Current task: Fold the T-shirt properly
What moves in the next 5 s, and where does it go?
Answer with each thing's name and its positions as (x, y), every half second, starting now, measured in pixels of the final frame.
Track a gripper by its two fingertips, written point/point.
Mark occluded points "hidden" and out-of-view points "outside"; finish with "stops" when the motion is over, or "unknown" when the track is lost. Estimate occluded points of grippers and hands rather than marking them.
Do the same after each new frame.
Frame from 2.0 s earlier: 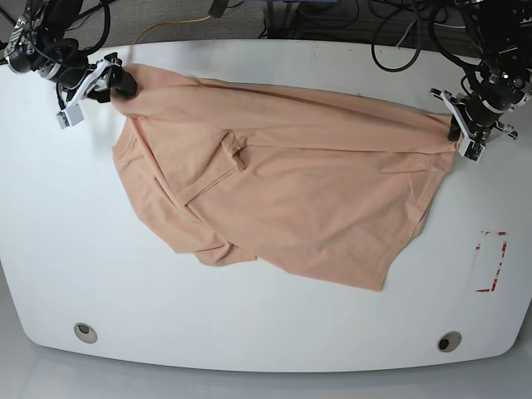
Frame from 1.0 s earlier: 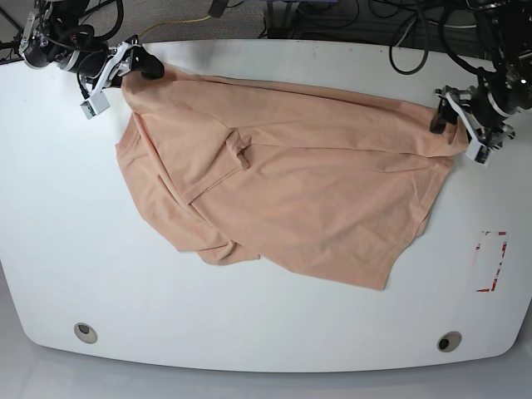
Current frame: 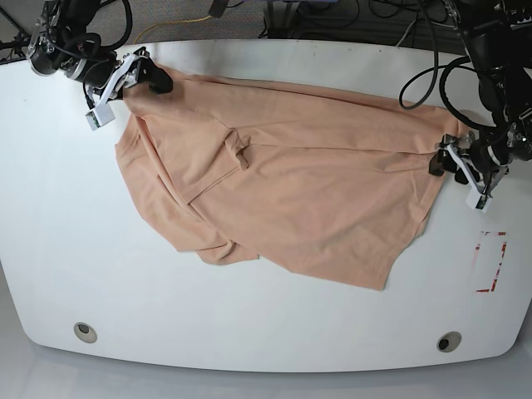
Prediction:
peach T-shirt: (286, 171) (286, 171) (286, 171) (286, 171) (290, 171) (296, 170) (296, 170) (297, 173) (299, 180) (289, 193) (252, 196)
robot's left gripper: (463, 186)/(441, 180) (450, 182)/(428, 175) (445, 170)/(431, 165) (438, 172)/(437, 172) (455, 189)/(454, 189) (465, 191)/(464, 190) (464, 184)/(463, 184) (464, 184)/(463, 184) (479, 207)/(479, 207) (491, 279)/(490, 279) (491, 330)/(490, 329)
robot's right gripper: (166, 91)/(149, 99) (165, 94)/(149, 101) (166, 95)/(150, 102) (166, 95)/(149, 102) (152, 102)/(135, 108) (139, 119)/(122, 124) (164, 94)/(147, 99) (160, 89)/(158, 90) (135, 107)/(135, 107) (94, 182)/(94, 182) (74, 252)/(74, 252)

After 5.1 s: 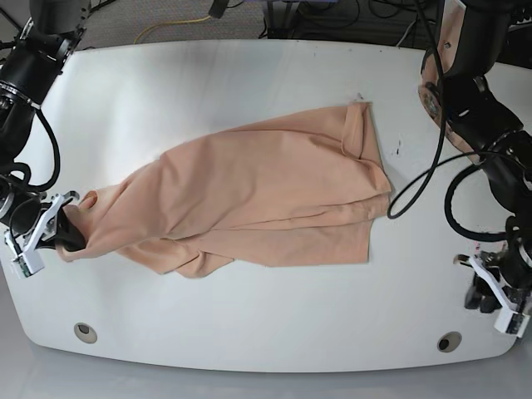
peach T-shirt: (244, 197) (248, 198) (249, 198) (250, 198) (250, 198) (250, 199) stops
robot's left gripper: (485, 317)/(478, 315) (434, 223)/(407, 212) (396, 201)/(371, 191) (395, 213)/(371, 206) (386, 216)/(363, 212) (370, 215)/(366, 214) (380, 232)/(378, 232) (388, 223)/(378, 220) (382, 212)/(372, 210) (373, 227)/(364, 226) (365, 230)/(365, 230)
robot's right gripper: (77, 251)/(77, 251) (95, 232)/(94, 232) (102, 225)/(102, 225) (109, 218)/(109, 218) (109, 218)/(109, 219) (109, 218)/(109, 219) (109, 217)/(109, 217) (112, 214)/(112, 214) (112, 214)/(111, 214) (111, 214)/(111, 214) (115, 214)/(115, 214)

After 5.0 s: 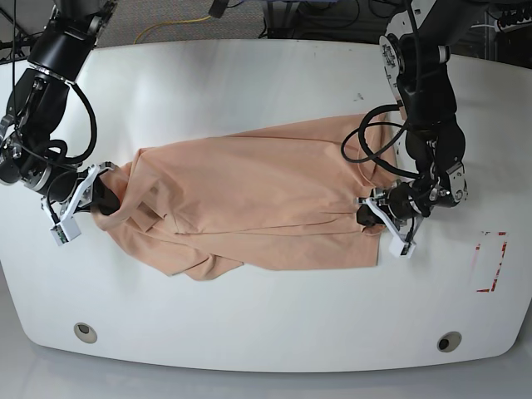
peach T-shirt: (254, 199) (255, 199) (257, 202) (257, 207) (248, 211) (243, 212) (244, 211) (244, 211) (244, 211) (253, 207) (261, 204)
robot's left gripper: (365, 230)/(365, 230) (388, 240)/(388, 240) (406, 249)/(406, 249) (427, 289)/(427, 289) (448, 334)/(444, 334) (417, 275)/(392, 270) (393, 240)/(372, 240) (378, 239)/(360, 242) (367, 236)/(364, 237) (385, 242)/(384, 242) (393, 235)/(392, 235)
robot's right gripper: (115, 214)/(115, 214) (111, 214)/(111, 214) (96, 222)/(96, 222) (81, 260)/(81, 260) (71, 305)/(70, 305) (83, 280)/(83, 280) (84, 273)/(84, 273) (86, 269)/(85, 269) (85, 269)/(85, 270) (87, 265)/(86, 265) (88, 257)/(88, 257)

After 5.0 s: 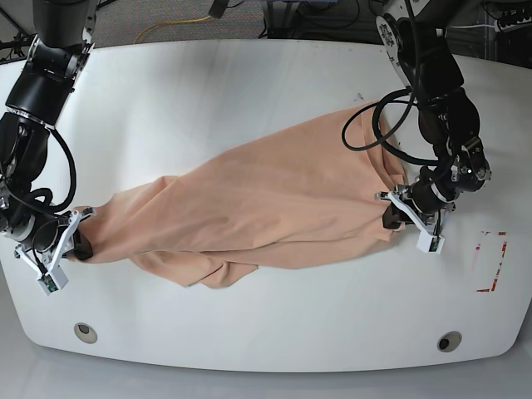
peach T-shirt: (261, 204) (260, 204) (260, 204) (260, 204) (260, 204) (265, 203) (272, 200) (276, 201) (278, 202) (279, 203) (278, 225)
robot's left gripper: (392, 233)/(391, 233) (397, 230)/(385, 229) (424, 225)/(412, 225) (419, 222)/(398, 225) (408, 228)/(389, 233) (400, 225)/(398, 225) (417, 236)/(416, 237) (413, 245)/(412, 245) (410, 248)/(409, 248) (410, 245)/(409, 245) (411, 302)/(410, 302)
robot's right gripper: (88, 257)/(88, 257) (88, 257)/(88, 257) (88, 257)/(88, 257) (92, 256)/(91, 256) (92, 256)/(92, 257) (92, 256)/(92, 256) (92, 256)/(92, 256) (93, 256)/(93, 256) (98, 251)/(98, 251) (99, 251)/(99, 251) (80, 272)/(80, 272)

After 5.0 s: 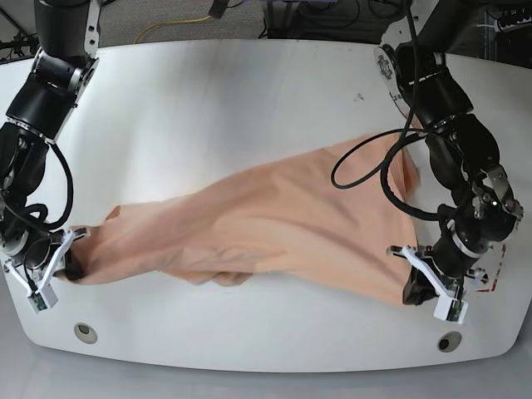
peach T-shirt: (278, 226) (234, 271) (161, 280) (132, 273) (139, 266) (140, 262) (140, 260) (140, 259) (148, 255) (190, 233) (211, 213)
robot's left gripper: (412, 307)/(411, 307) (451, 367)/(451, 367) outside (453, 344)/(427, 337) (308, 262)/(286, 248) (248, 226)/(229, 208) (238, 230)/(219, 213) (238, 234)/(223, 222) (229, 215)/(228, 214) (328, 179)/(328, 179) (371, 141)/(358, 132)
robot's right gripper: (78, 276)/(78, 276) (47, 339)/(47, 340) outside (44, 386)/(44, 386) (54, 362)/(54, 362) (49, 343)/(49, 343) (42, 329)/(42, 329) (46, 331)/(45, 331) (47, 327)/(46, 327) (46, 326)/(46, 327) (53, 328)/(53, 328)

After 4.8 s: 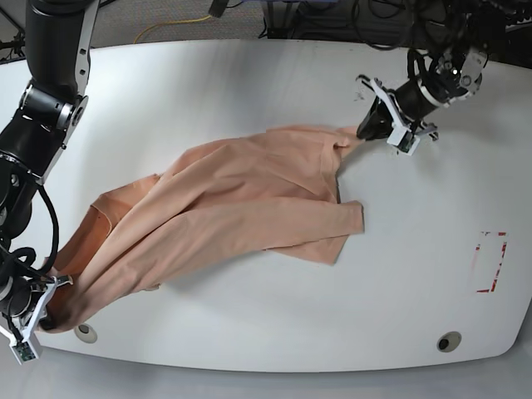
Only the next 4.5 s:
peach T-shirt: (209, 216) (214, 208) (216, 206) (216, 206) (219, 207) (234, 211) (250, 215) (269, 222) (288, 271) (281, 344)
robot's left gripper: (363, 146)/(362, 146) (391, 158)/(366, 144) (419, 232)/(395, 228) (386, 240)/(364, 241) (372, 233)/(350, 233) (353, 228)/(339, 228) (371, 246)/(370, 246) (441, 294)/(441, 294) (503, 373)/(502, 373) outside
robot's right gripper: (49, 327)/(49, 327) (56, 328)/(56, 328) (63, 323)/(62, 323) (63, 320)/(63, 320) (63, 320)/(63, 320) (62, 320)/(62, 320) (65, 310)/(65, 310) (70, 279)/(70, 280) (63, 329)/(63, 329) outside

